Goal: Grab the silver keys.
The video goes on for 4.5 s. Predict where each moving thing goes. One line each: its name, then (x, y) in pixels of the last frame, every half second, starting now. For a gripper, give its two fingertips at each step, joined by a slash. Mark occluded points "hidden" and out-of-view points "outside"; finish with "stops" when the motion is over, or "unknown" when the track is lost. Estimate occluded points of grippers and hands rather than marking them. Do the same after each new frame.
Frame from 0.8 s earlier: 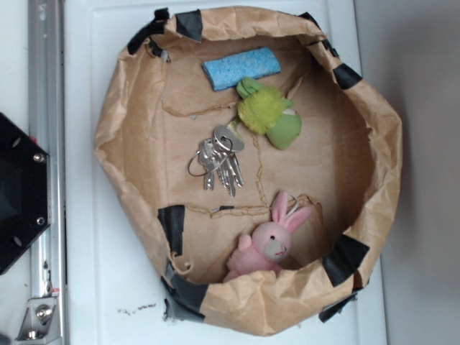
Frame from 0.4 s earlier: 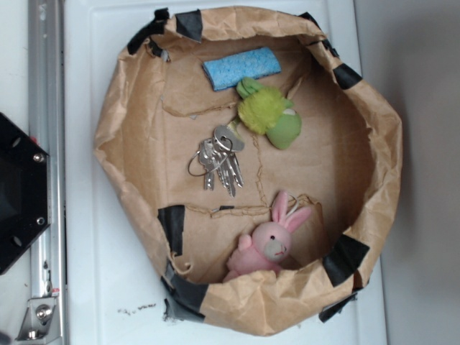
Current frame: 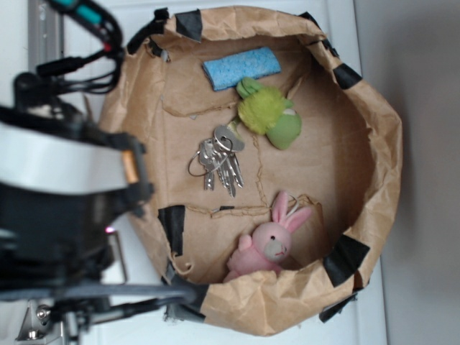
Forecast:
robot's right gripper: (90, 148)/(110, 247) (187, 130)/(218, 209) (223, 131)/(250, 199) (224, 134)/(248, 195) (233, 126)/(257, 186) (204, 130)/(222, 184) (191, 146)/(199, 173) (189, 154)/(194, 170) (191, 155)/(196, 171) (219, 149)/(227, 168)

